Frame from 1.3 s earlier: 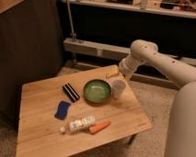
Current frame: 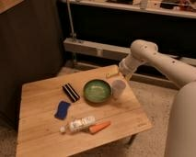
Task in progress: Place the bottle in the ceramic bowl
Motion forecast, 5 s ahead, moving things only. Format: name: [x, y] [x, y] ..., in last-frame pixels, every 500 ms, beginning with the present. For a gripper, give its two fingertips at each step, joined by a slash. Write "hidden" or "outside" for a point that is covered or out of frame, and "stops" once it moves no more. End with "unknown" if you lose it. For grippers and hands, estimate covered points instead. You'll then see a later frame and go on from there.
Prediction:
robot's right gripper: [107, 77]/[123, 79] [107, 77]/[123, 79] [105, 79]/[121, 78] [96, 94]/[110, 84] [89, 108]/[101, 92] [88, 109]/[99, 92] [75, 125]/[81, 103] [69, 135]/[70, 112] [72, 132]/[72, 110] [74, 134]/[74, 113] [75, 129]/[75, 119]

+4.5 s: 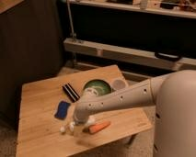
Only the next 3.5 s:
clear plastic bottle: [79, 125] [78, 125] [77, 115] [75, 99] [76, 85] [85, 84] [88, 84] [90, 83]
robot's right gripper: [74, 134]/[74, 113] [75, 129]/[75, 119] [74, 119]/[74, 118] [71, 100]/[71, 99] [71, 83]/[71, 82] [84, 81]/[85, 80] [83, 84]/[85, 78] [83, 88]/[90, 73]

